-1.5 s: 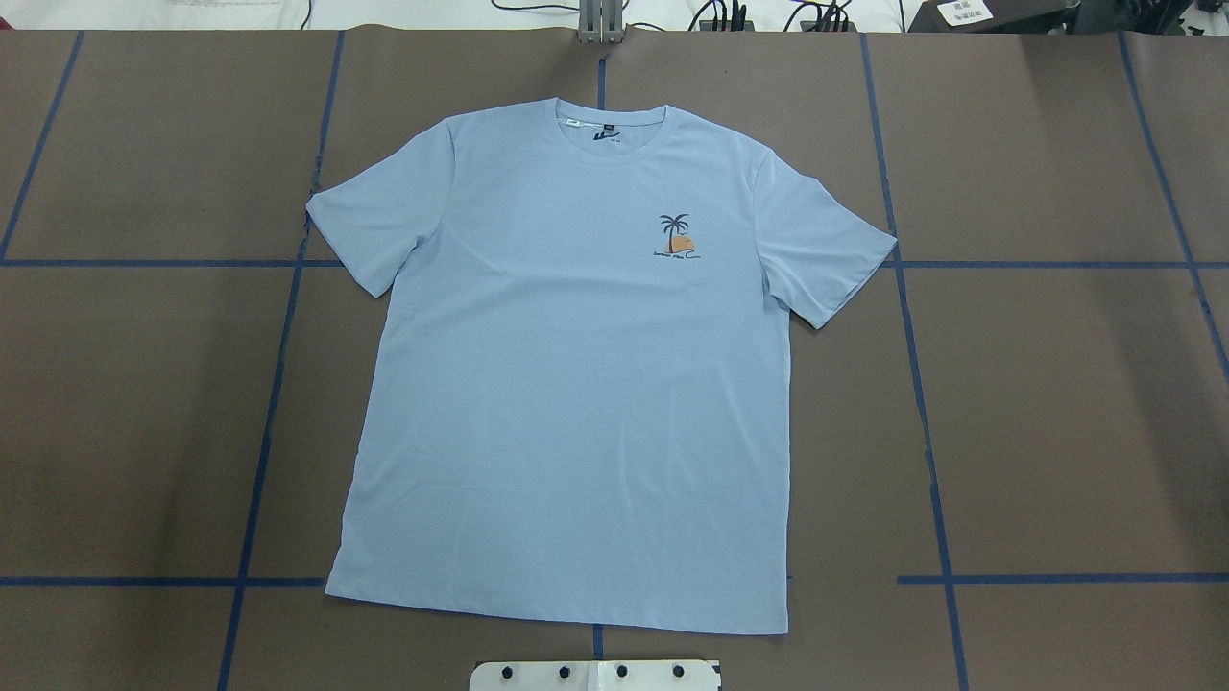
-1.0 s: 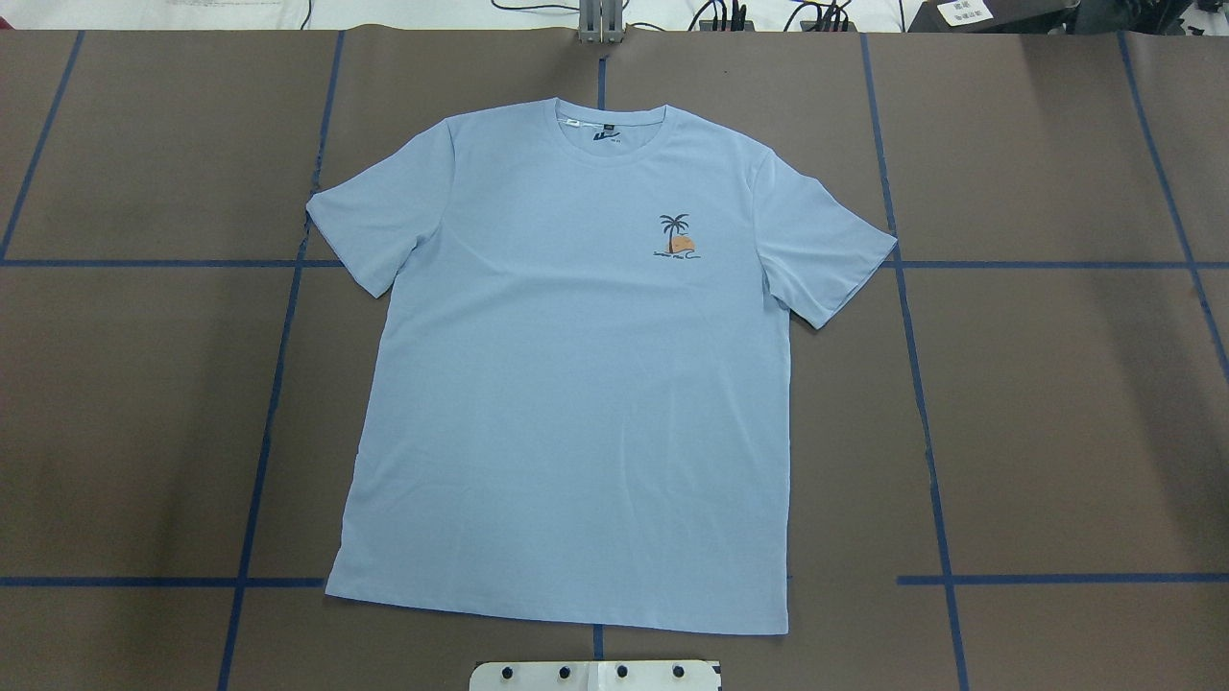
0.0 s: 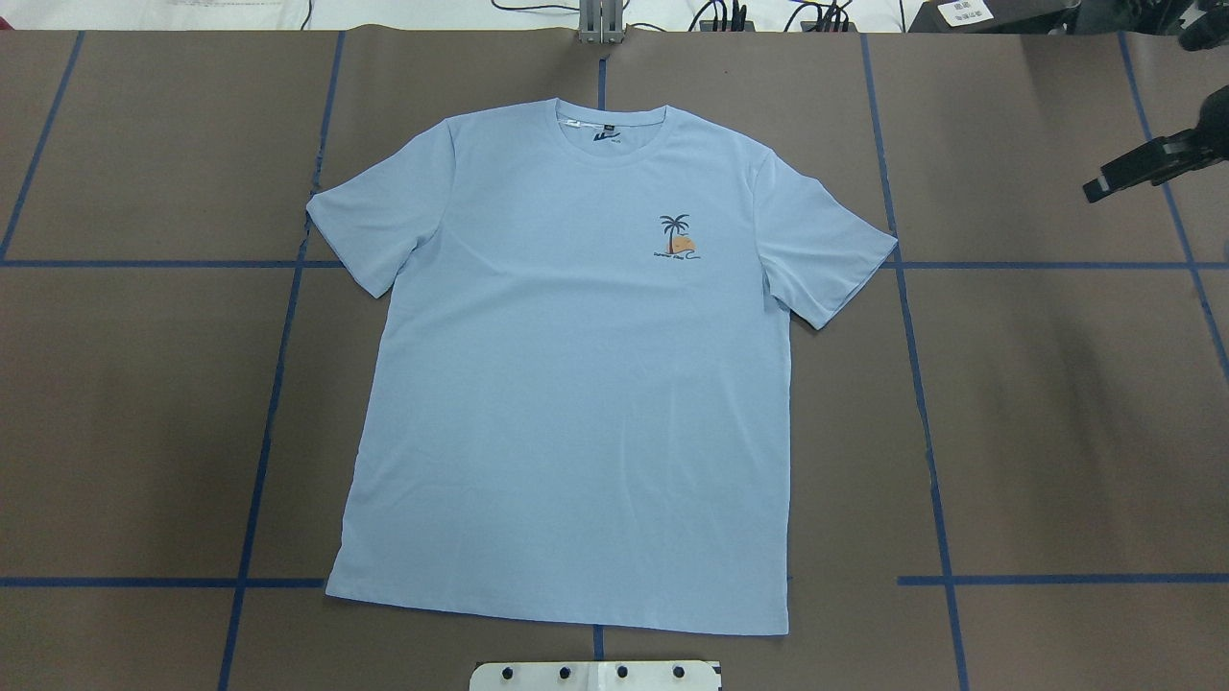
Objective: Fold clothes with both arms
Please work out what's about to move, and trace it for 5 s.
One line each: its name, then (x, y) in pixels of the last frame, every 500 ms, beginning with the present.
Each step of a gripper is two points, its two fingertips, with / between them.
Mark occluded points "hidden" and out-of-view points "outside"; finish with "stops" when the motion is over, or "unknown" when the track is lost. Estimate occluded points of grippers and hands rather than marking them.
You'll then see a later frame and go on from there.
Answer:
robot's right gripper: (1089, 194)/(1148, 178) (922, 205)/(977, 195) (838, 243)/(897, 237) (843, 253)/(902, 247) (852, 248)/(905, 242) (863, 248)/(890, 245) (864, 247)/(885, 245) (859, 232)/(860, 232) (798, 244)/(799, 244) (711, 226)/(712, 226) (678, 194)/(679, 194)

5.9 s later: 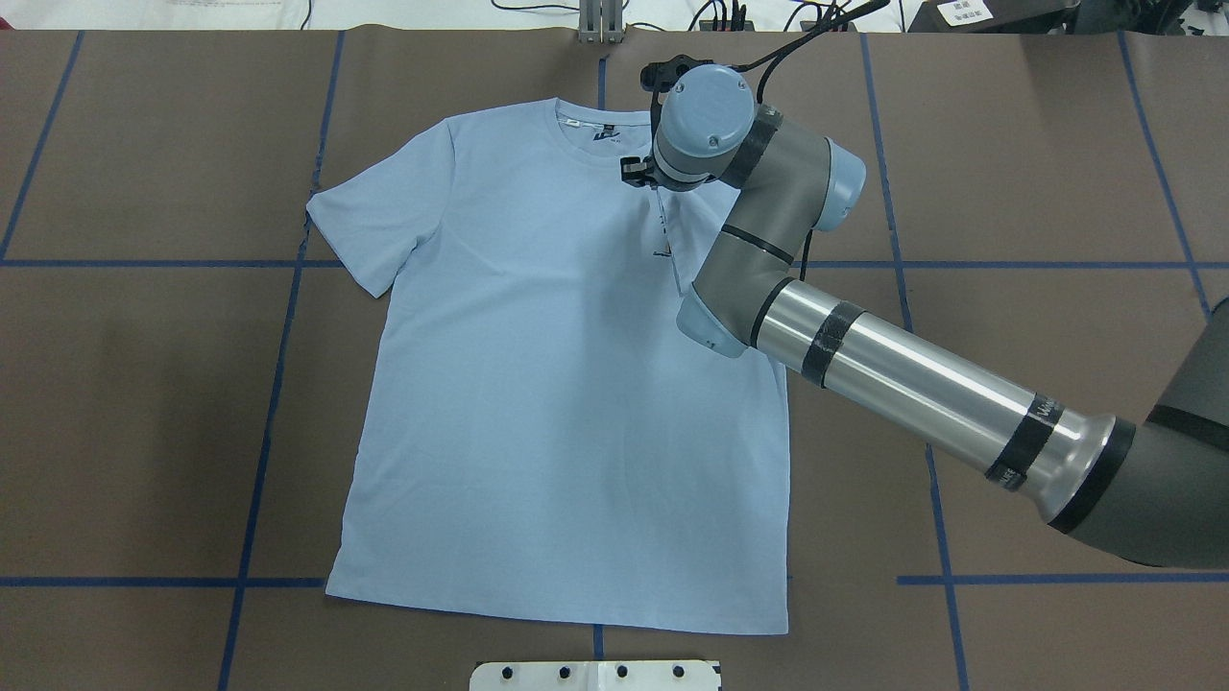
robot's left gripper: outside outside outside/(37, 113) (111, 146)/(183, 143) (215, 164)/(284, 162) (267, 192)/(330, 190) (287, 201)/(347, 200) (300, 202)/(342, 201) (311, 202)/(333, 202) (331, 195)/(332, 195) (409, 177)/(410, 177)
robot's right gripper: (656, 184)/(680, 182) (633, 187)/(696, 184) (660, 189)/(729, 190) (724, 185)/(801, 186) (819, 185)/(900, 177) (840, 196)/(921, 188) stops

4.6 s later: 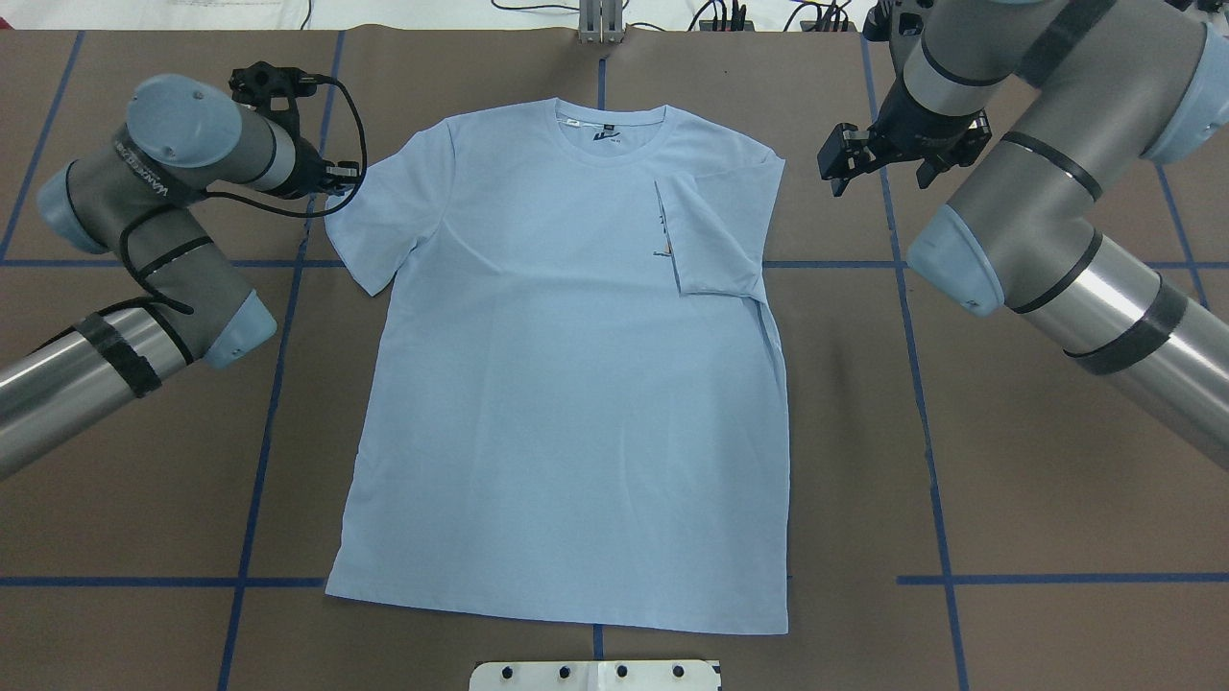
robot's left gripper: (342, 187)/(343, 187) (453, 184)/(455, 184) (529, 190)/(530, 189) (510, 173)/(535, 167) (477, 165)/(539, 150) (389, 213)/(457, 207) (307, 245)/(379, 246) (294, 250)/(367, 252) (285, 255)/(358, 257) stops
robot's right gripper: (837, 190)/(916, 182) (838, 190)/(917, 182) (842, 191)/(920, 183) (843, 192)/(921, 185) (840, 193)/(919, 188) (846, 265)/(925, 269) (799, 421)/(873, 430) (749, 534)/(828, 539) (734, 580)/(812, 584) (738, 591)/(814, 594) (748, 604)/(804, 606)

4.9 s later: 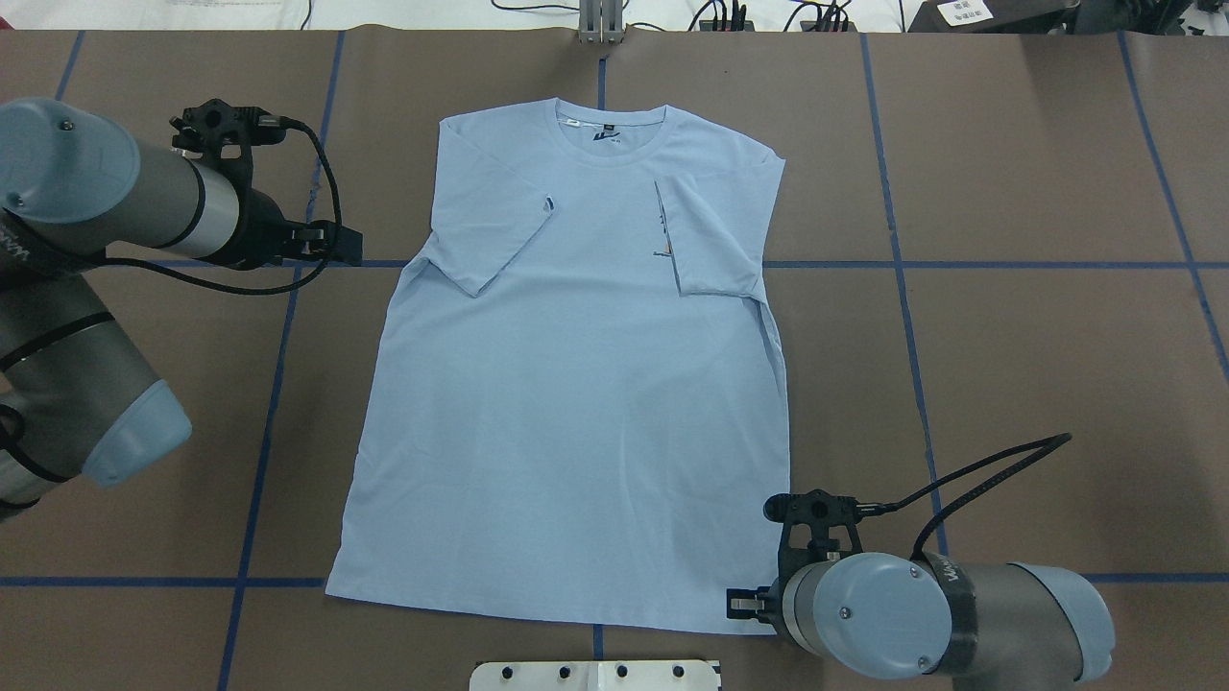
robot's left gripper: (285, 255)/(358, 257) (286, 255)/(358, 257) (287, 255)/(359, 257) (263, 290)/(336, 287) (261, 429)/(337, 412) (306, 532)/(380, 511) (309, 552)/(383, 532) (314, 575)/(386, 558) (330, 573)/(373, 563) (342, 576)/(360, 571) (350, 587)/(359, 584)
robot's right gripper: (747, 602)/(805, 604) (752, 608)/(800, 610) (777, 608)/(779, 608) (768, 600)/(770, 600) (756, 598)/(758, 599) stops

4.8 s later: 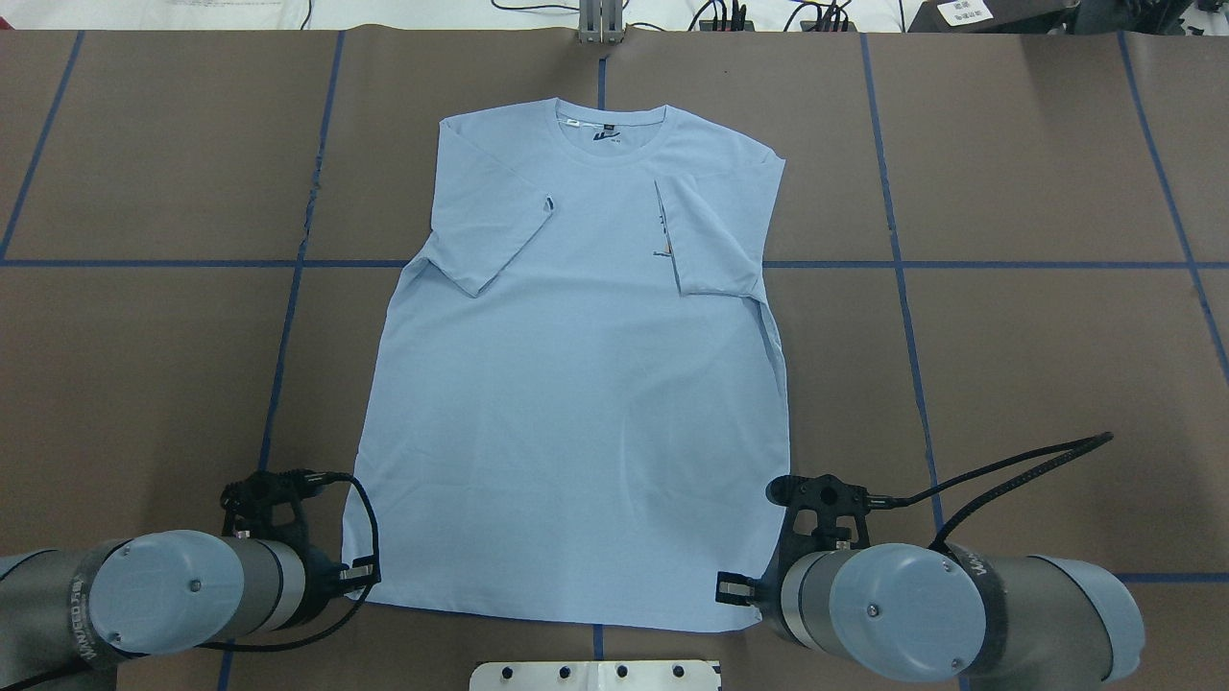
light blue T-shirt: (582, 378) (582, 390) (582, 404) (582, 437) (588, 466) (589, 468) (584, 404) (585, 370) (579, 357) (575, 346) (575, 339)
robot's left gripper: (345, 581)/(359, 578) (360, 590)/(361, 590) (364, 640)/(366, 640) (348, 678)/(351, 678) outside outside (329, 592)/(331, 592) (344, 389)/(346, 389) (331, 308)/(332, 308) (349, 273)/(350, 273) (370, 247)/(372, 247)
robot's right gripper: (754, 592)/(756, 593) (755, 588)/(757, 588) (768, 593)/(770, 593) (838, 627)/(840, 627) (869, 672)/(871, 673) (856, 617)/(858, 618) (827, 466)/(829, 467) (791, 325)/(793, 325) (777, 251)/(778, 252) (755, 211)/(756, 212) (752, 207)/(753, 207)

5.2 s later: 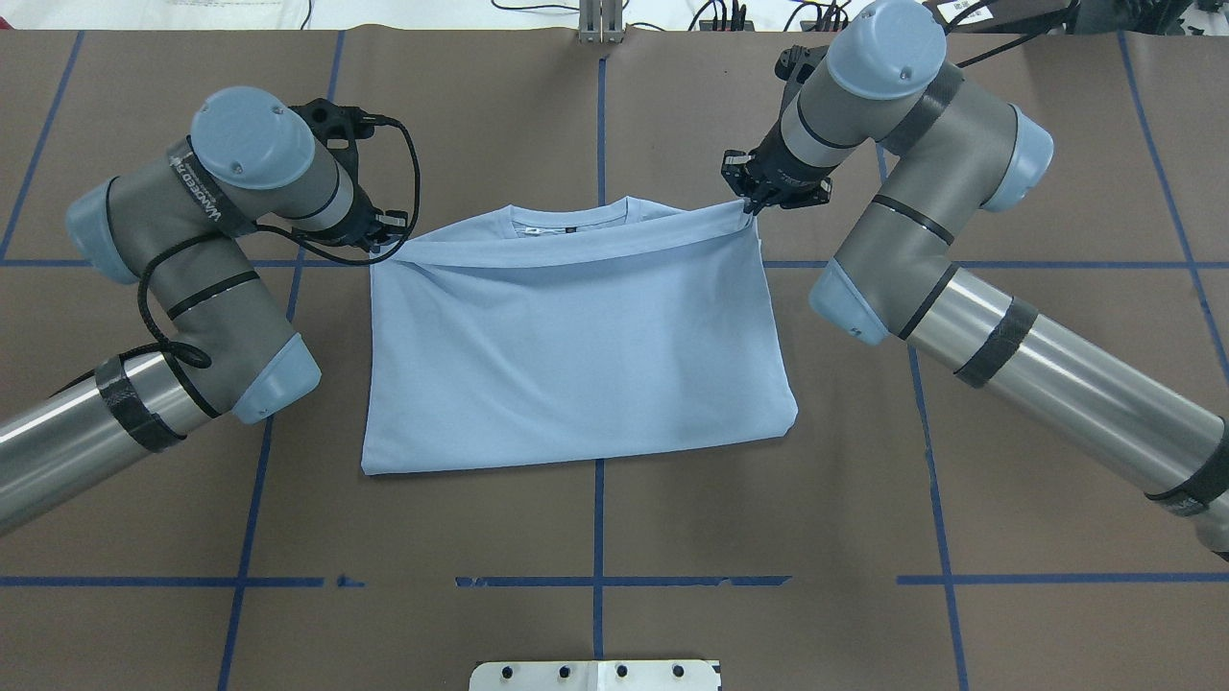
light blue T-shirt: (576, 338) (576, 338) (576, 340) (576, 340) (576, 340) (576, 340) (576, 340) (579, 341) (644, 390) (703, 454) (720, 473)
robot's left gripper: (373, 246)/(375, 246) (376, 244)/(378, 244) (371, 243)/(386, 243) (345, 238)/(411, 238) (343, 227)/(415, 226) (341, 222)/(414, 219) (340, 221)/(414, 219) (340, 221)/(414, 219) (340, 219)/(414, 216) (341, 217)/(415, 215) (349, 235)/(423, 229)
robot's right gripper: (750, 208)/(751, 209) (750, 210)/(751, 210) (734, 204)/(768, 214) (713, 209)/(779, 227) (738, 323)/(806, 335) (747, 390)/(814, 400) (761, 407)/(799, 412) (786, 416)/(787, 416) (852, 492)/(853, 492) (906, 625)/(908, 625) (856, 626)/(903, 626)

